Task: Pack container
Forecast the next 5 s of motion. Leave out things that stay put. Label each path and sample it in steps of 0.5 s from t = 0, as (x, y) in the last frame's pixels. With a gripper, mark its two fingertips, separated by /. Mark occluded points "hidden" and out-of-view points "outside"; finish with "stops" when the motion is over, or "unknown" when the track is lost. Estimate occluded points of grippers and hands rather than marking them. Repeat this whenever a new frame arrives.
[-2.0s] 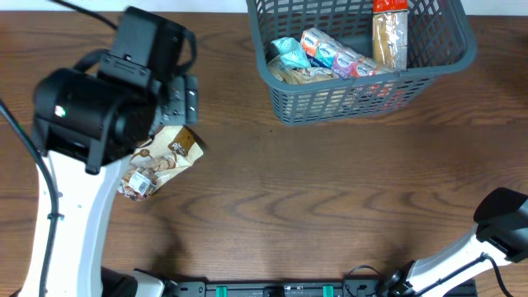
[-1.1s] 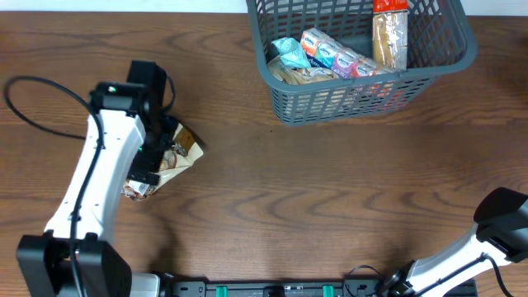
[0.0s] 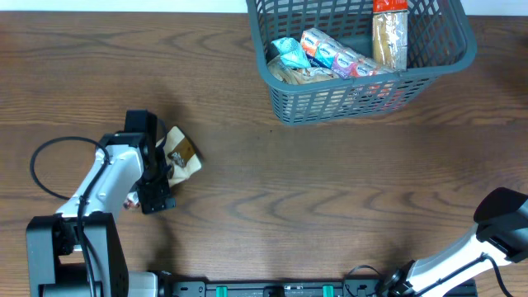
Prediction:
beige and brown snack pouch: (158, 168) (157, 180) (163, 177) (196, 105) (243, 67) (290, 28) (314, 22) (319, 30) (318, 42) (316, 58) (316, 58)
robot's left gripper: (166, 206)/(158, 170) (158, 192)/(158, 190) (160, 187)/(161, 186) (199, 93)/(199, 92) (243, 2)/(244, 1) outside (302, 4)/(303, 4) (302, 19)/(305, 18) (294, 26)/(315, 13) (292, 17)/(321, 7) (255, 6)/(297, 4)

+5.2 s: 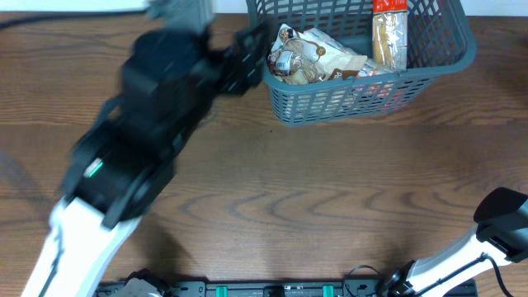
robot's left gripper: (211, 30)/(258, 29) (110, 149)/(162, 147) (53, 194)/(106, 172) (11, 244)/(58, 221) (12, 246)/(58, 224) outside/(29, 233) (23, 227)/(63, 205) (101, 184)/(149, 184) (122, 172)/(164, 175) (129, 163)/(169, 166) (127, 166)/(166, 168)

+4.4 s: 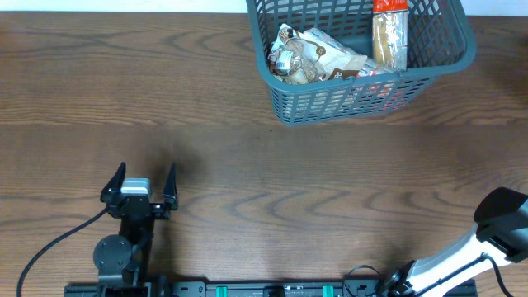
robot's right gripper: outside outside outside outside outside outside outside outside outside (516, 53)/outside (471, 115)/(526, 132)

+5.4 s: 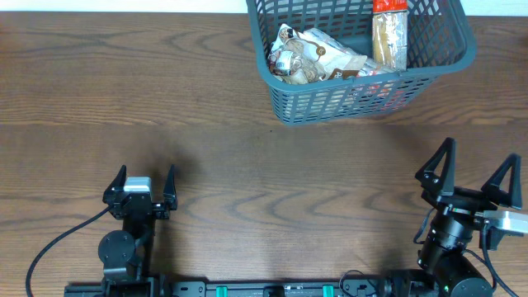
robot's right gripper: (460, 144)/(513, 156) (454, 154)/(507, 165) (451, 162)/(503, 172) (432, 159)/(488, 168) (403, 153)/(456, 157) (381, 162)/(427, 163) (378, 165)/(423, 165) stops

